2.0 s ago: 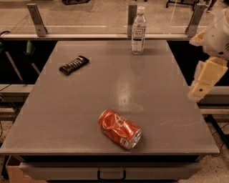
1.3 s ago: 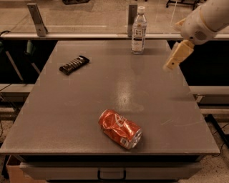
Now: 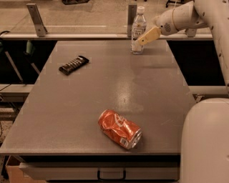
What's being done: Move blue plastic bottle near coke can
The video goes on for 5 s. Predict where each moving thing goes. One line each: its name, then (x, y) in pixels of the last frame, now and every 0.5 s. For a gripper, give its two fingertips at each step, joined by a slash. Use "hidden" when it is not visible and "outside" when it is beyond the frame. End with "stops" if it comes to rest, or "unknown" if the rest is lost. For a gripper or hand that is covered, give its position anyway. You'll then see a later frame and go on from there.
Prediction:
clear plastic bottle: (138, 33) (138, 33) (138, 33) (138, 32) (138, 29) (138, 28) (140, 29) (147, 23) (149, 28) (138, 63) (133, 76)
robot gripper: (135, 45)/(145, 21) (132, 41)/(142, 22) (129, 37)/(138, 24) (130, 32)/(134, 25) (131, 29)/(135, 22) (131, 28)/(136, 21) (133, 28)/(138, 21) (141, 21)/(145, 13) (143, 26)/(148, 17) (132, 63)/(137, 53) (127, 77)/(132, 65)

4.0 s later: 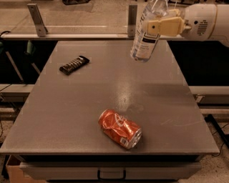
clear plastic bottle: (149, 28) (138, 63) (133, 76) (133, 77) (133, 78) (133, 79) (130, 76) (118, 72) (100, 64) (96, 61) (97, 61)
robot gripper: (143, 26)/(148, 17) (132, 63)/(137, 53) (127, 77)/(132, 65) (126, 78)/(131, 66) (126, 80)/(131, 67) (125, 82)/(131, 68) (131, 96)/(132, 68) (136, 110)/(133, 68) (137, 112)/(133, 70) (137, 106)/(136, 66) (136, 94)/(139, 57)

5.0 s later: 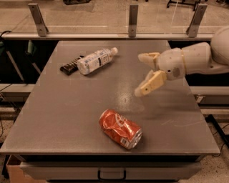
clear plastic bottle: (97, 61) (96, 61) (96, 61) (96, 61) (96, 61) (96, 61) (96, 61) (98, 60) (103, 56) (109, 52) (126, 62)
robot gripper: (136, 94)/(139, 57) (131, 82)/(131, 49) (125, 78)/(122, 43) (119, 78)/(113, 39) (112, 78)/(103, 36) (108, 78)/(94, 39) (105, 77)/(90, 43) (103, 73)/(91, 47) (106, 67)/(98, 46) (109, 60)/(104, 45) (124, 70)/(120, 55)

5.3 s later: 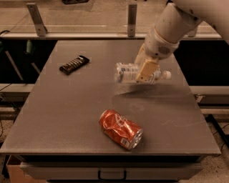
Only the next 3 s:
clear plastic bottle: (141, 74) (148, 87) (150, 97) (150, 103) (151, 106) (152, 108) (152, 108)
robot gripper: (138, 81)/(135, 65) (145, 94)/(141, 79) (148, 104)/(143, 88) (148, 110)/(142, 93) (148, 113)/(142, 96) (155, 110)/(151, 70) (161, 84)/(165, 34)

